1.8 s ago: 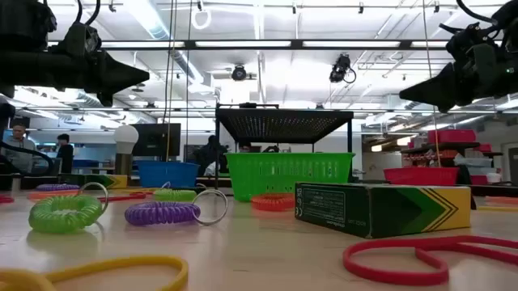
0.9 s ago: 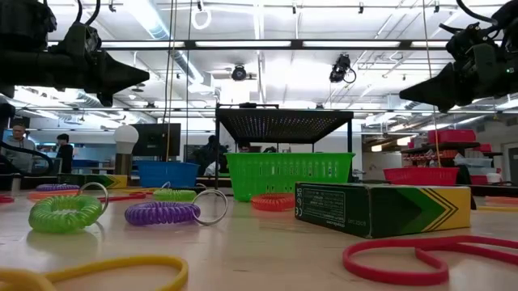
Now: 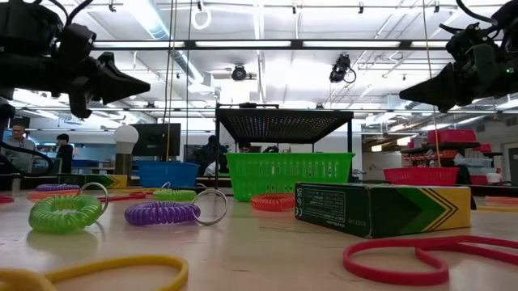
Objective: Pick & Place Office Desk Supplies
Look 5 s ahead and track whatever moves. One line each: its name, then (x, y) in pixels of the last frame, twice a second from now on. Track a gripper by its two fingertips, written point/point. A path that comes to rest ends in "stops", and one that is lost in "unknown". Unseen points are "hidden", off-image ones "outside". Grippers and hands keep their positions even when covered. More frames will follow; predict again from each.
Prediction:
robot's left gripper: (150, 89)/(150, 89) (150, 88)/(150, 88) (151, 79)/(151, 79) (145, 47)/(145, 46) (127, 14)/(127, 13) (144, 26)/(144, 25) (177, 62)/(177, 62) (180, 74)/(180, 73) stops
robot's right gripper: (400, 96)/(400, 96) (400, 97)/(400, 97) (400, 97)/(400, 97) (398, 66)/(398, 66) (402, 41)/(402, 42) (409, 30)/(409, 31) (419, 14)/(419, 14) (383, 96)/(383, 96) (394, 144)/(403, 144) (398, 167)/(408, 166) (398, 173)/(401, 173)

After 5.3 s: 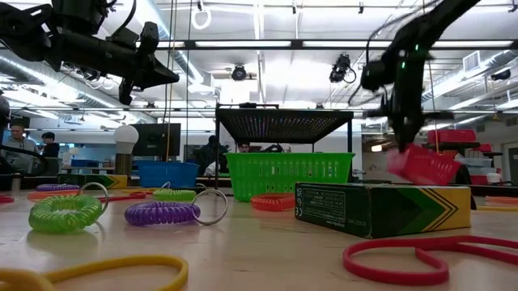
red plastic basket: (422, 165) (358, 78) (320, 93) (312, 103) (305, 105) (300, 110) (299, 111) (299, 111) (299, 111) (301, 112) (306, 112)
robot's right gripper: (402, 149)/(403, 149) (345, 61)/(345, 62) (311, 88)/(311, 88) (300, 94)/(301, 94) (290, 92)/(292, 93) (281, 95)/(286, 97) (298, 73)/(309, 77) (304, 107)/(315, 110) (307, 117)/(309, 118) (316, 119)/(317, 119) (322, 120)/(323, 120)

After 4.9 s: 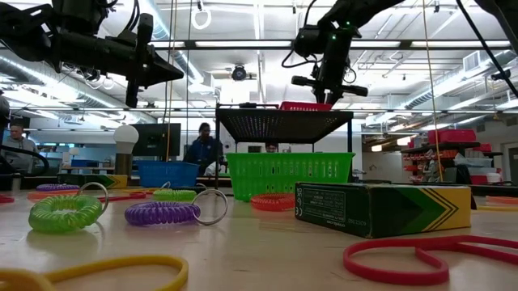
green plastic basket: (290, 176) (290, 176) (290, 176) (290, 176) (290, 176) (290, 176) (290, 176) (288, 176) (261, 95) (162, 149) (159, 172)
orange coil keychain: (274, 202) (274, 202) (274, 202) (274, 202) (274, 202) (274, 202) (274, 202) (274, 202) (245, 208) stops
robot's left gripper: (184, 76)/(184, 75) (183, 77)/(184, 75) (183, 77)/(184, 75) (183, 77)/(184, 76) (185, 73)/(185, 73) (184, 85)/(184, 85) (182, 83)/(183, 83) (180, 93)/(180, 93) (175, 105)/(175, 105) (171, 109)/(171, 109) (164, 103)/(164, 102)
robot's right gripper: (321, 120)/(323, 120) (323, 120)/(324, 120) (321, 119)/(324, 120) (319, 116)/(327, 117) (339, 72)/(340, 73) (353, 48)/(353, 48) (350, 127)/(367, 137) (338, 164)/(350, 169) (310, 87)/(311, 88) (225, 124)/(227, 125) (217, 114)/(233, 124)

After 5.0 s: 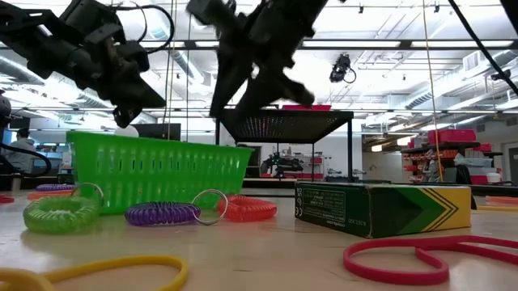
green plastic basket: (159, 172) (159, 172) (159, 172) (159, 172) (167, 92) (217, 7) (233, 73) (246, 103) (250, 109) (252, 111) (255, 112)
robot's left gripper: (164, 103)/(164, 102) (133, 84)/(133, 83) (144, 134)/(151, 121) (155, 169)/(162, 164) (163, 105)/(163, 104) (200, 23)/(201, 22) (224, 88)/(225, 87) (232, 112)/(233, 112) (234, 117)/(236, 115) (235, 116)/(239, 113) (236, 115)/(243, 110)
robot's right gripper: (217, 114)/(233, 124) (320, 41)/(321, 41) (359, 74)/(359, 75) (390, 60)/(390, 60) (390, 54)/(390, 55) (389, 54)/(389, 55) (382, 52)/(382, 52) stops

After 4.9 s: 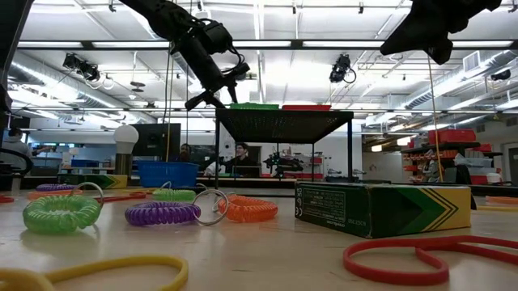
blue plastic basket: (168, 175) (168, 175) (168, 175) (168, 175) (168, 175) (168, 175) (168, 175) (168, 175) (168, 175) (174, 143) (190, 54)
robot's left gripper: (234, 116)/(242, 111) (234, 105)/(241, 99) (214, 107)/(215, 107) (230, 113)/(230, 112) (234, 110)/(234, 110) (199, 107)/(199, 107) (150, 138)/(154, 138) (135, 160)/(148, 159) (140, 172)/(146, 172) (152, 133)/(152, 133) (169, 17)/(169, 17)

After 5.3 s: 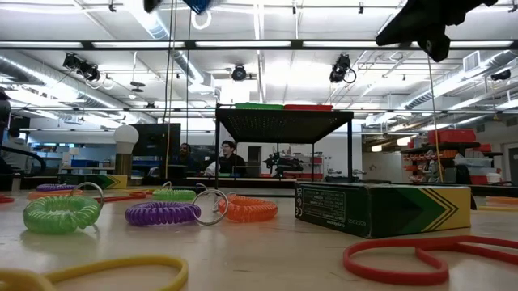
blue plastic basket: (200, 0) (258, 15) (268, 22) (268, 26) (267, 29) (268, 27) (268, 26) (271, 31) (276, 62) (283, 89) (287, 96)
robot's left gripper: (196, 1)/(196, 0) (236, 34)/(236, 33) (242, 34)/(242, 34) (241, 37)/(241, 36) (240, 36)/(240, 36) (239, 38)/(239, 37) (230, 29)/(230, 24) (214, 7)/outside (204, 20)/(203, 16) (199, 21)/(199, 17) (200, 23)/(199, 19)
robot's right gripper: (377, 42)/(377, 42) outside outside/(304, 5) (300, 11)/(301, 12) (300, 12)/(307, 20) (302, 18)/(303, 20) (303, 19)/(303, 20) (306, 22)/(307, 22) (315, 57)/(316, 57) (315, 84)/(316, 85) (320, 88)/(322, 89)

